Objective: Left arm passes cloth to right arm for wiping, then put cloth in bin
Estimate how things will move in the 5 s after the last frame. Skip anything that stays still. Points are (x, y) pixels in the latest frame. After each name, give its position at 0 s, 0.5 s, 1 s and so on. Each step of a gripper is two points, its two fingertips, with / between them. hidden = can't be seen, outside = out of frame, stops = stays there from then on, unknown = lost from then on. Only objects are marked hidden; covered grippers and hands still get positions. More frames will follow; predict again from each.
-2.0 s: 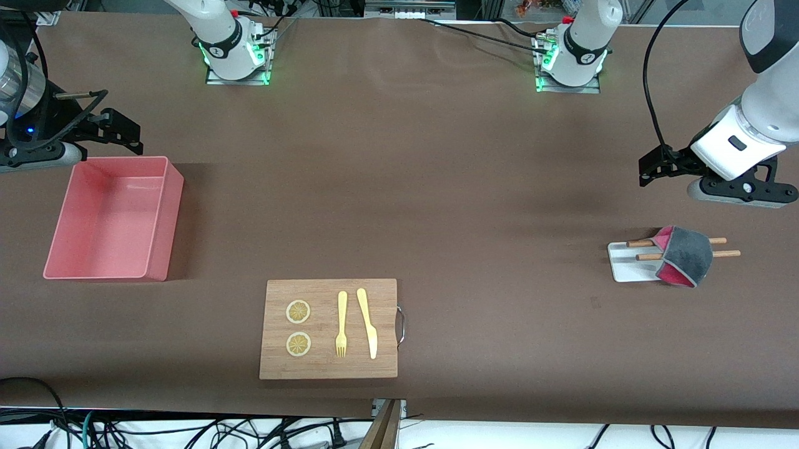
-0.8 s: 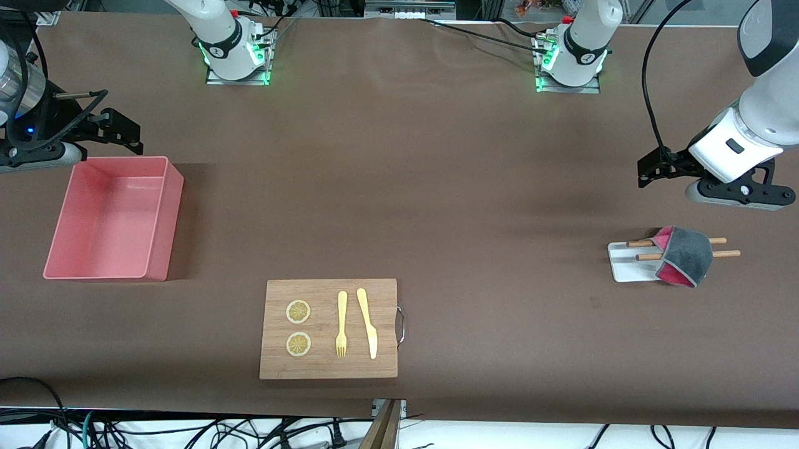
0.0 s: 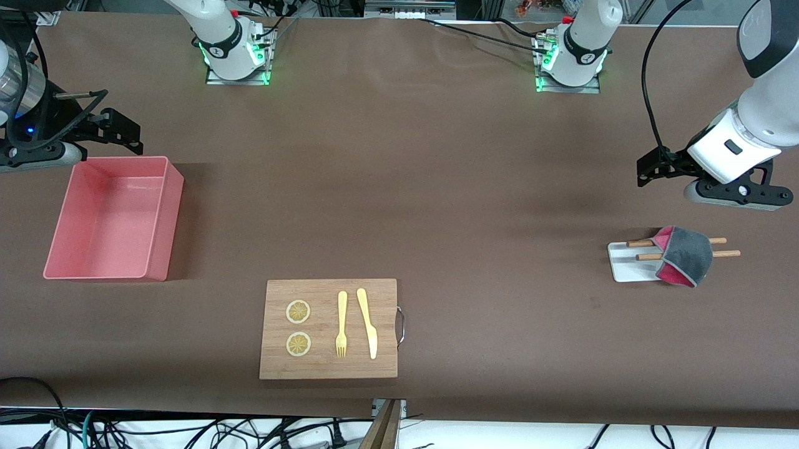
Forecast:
robot's left gripper: (641, 182)/(690, 187) (642, 181)/(691, 186) (641, 181)/(690, 186) (641, 181)/(690, 186) (640, 182)/(686, 198) (645, 206)/(683, 230) (651, 240)/(675, 264) (657, 243)/(679, 266) (660, 244)/(680, 266) (662, 251)/(672, 262) (664, 253)/(672, 262)
robot's right gripper: (87, 156)/(138, 150) (87, 156)/(138, 150) (88, 156)/(139, 150) (87, 156)/(138, 151) (86, 158)/(138, 152) (86, 159)/(137, 153) (87, 160)/(138, 154) (130, 175)/(173, 166) (150, 140)/(188, 124) (162, 159)/(192, 123) (202, 187)/(215, 145)

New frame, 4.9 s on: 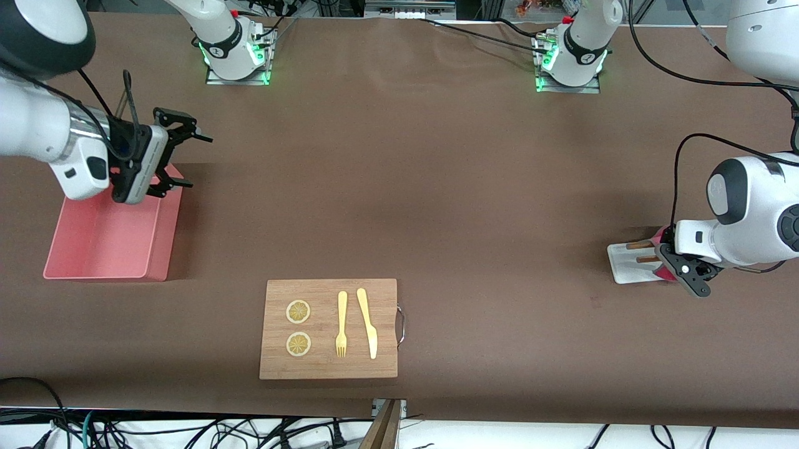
grey and pink cloth: (680, 256) (679, 255) (679, 254) (679, 253) (669, 245) (617, 230) (521, 210) (431, 192) (418, 188) (404, 185) (397, 184)
robot's left gripper: (664, 253)/(672, 262) (666, 254)/(674, 263) (668, 255)/(673, 261) (673, 259)/(673, 259) (700, 239)/(701, 239) (662, 191)/(663, 191) (544, 164)/(545, 165) (441, 149)/(441, 150) (388, 138)/(389, 139) stops
robot's right gripper: (192, 183)/(209, 142) (233, 209)/(235, 168) (275, 226)/(272, 187) (299, 224)/(296, 185) (309, 221)/(306, 182) (313, 218)/(310, 178) (313, 218)/(311, 177) (353, 215)/(351, 173) (380, 212)/(379, 171) (380, 208)/(379, 171) (385, 196)/(385, 186)

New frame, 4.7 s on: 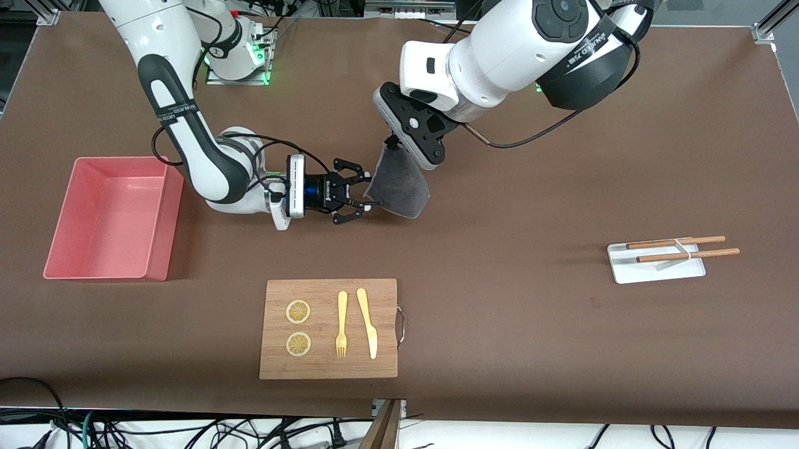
grey and pink cloth: (398, 183) (397, 184) (395, 186) (377, 194) (353, 205) (295, 224) (273, 224) (259, 221) (255, 220) (254, 218) (248, 218)
robot's left gripper: (391, 142)/(391, 143) (391, 142)/(392, 143) (392, 143)/(393, 144) (385, 132)/(403, 155) (404, 123)/(437, 163) (526, 153)/(567, 181) (639, 188)/(687, 206) (660, 214)/(712, 218) (655, 178)/(705, 175) (641, 173)/(691, 172) (640, 169)/(690, 169)
robot's right gripper: (383, 202)/(383, 178) (384, 192)/(384, 192) (383, 195)/(383, 194) (375, 199)/(375, 198) (323, 206)/(323, 205) (270, 202)/(270, 201) (244, 200)/(244, 199) (223, 201)/(223, 200) (221, 197)/(222, 197) (225, 203)/(226, 203) (209, 221)/(210, 221)

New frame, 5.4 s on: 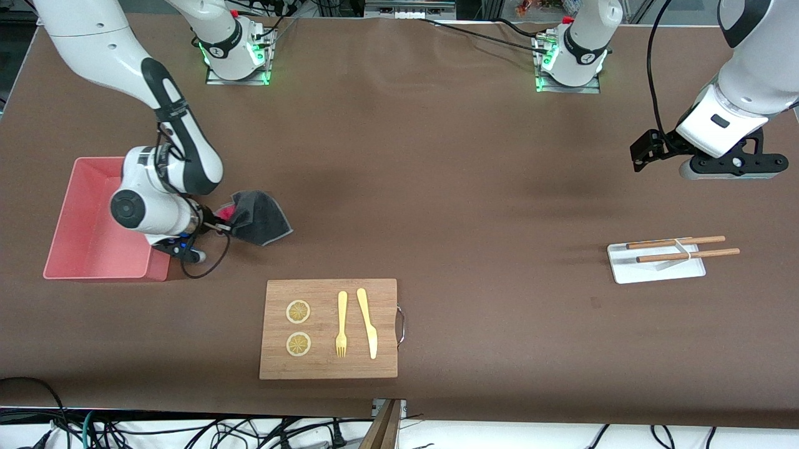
grey and pink cloth: (256, 217) (314, 216) (361, 217) (355, 223) (309, 228) (250, 233) (270, 232) (321, 238) (367, 244) (342, 246) (296, 247)
robot's right gripper: (224, 224)/(225, 224) (285, 218)/(286, 219) (335, 215)/(335, 216) (327, 222)/(327, 222) (279, 231)/(279, 232) (217, 229)/(217, 229) (216, 225)/(216, 225) (313, 223)/(314, 224) (370, 223)/(371, 224) (328, 233)/(328, 233) (257, 245)/(257, 246)

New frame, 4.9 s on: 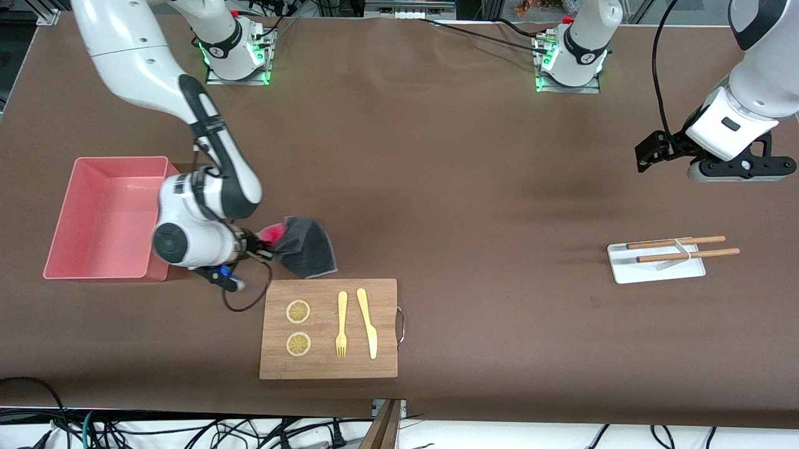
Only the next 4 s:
grey and pink cloth: (301, 247) (253, 249) (177, 231) (123, 182) (97, 183) (129, 203) (135, 206) (138, 208) (141, 210)
robot's right gripper: (264, 245)/(265, 245) (205, 238)/(206, 238) (149, 205)/(150, 205) (76, 152)/(77, 152) (64, 156)/(65, 156) (85, 180)/(94, 179) (62, 179)/(101, 175) (60, 166)/(106, 160) (64, 144)/(114, 135)

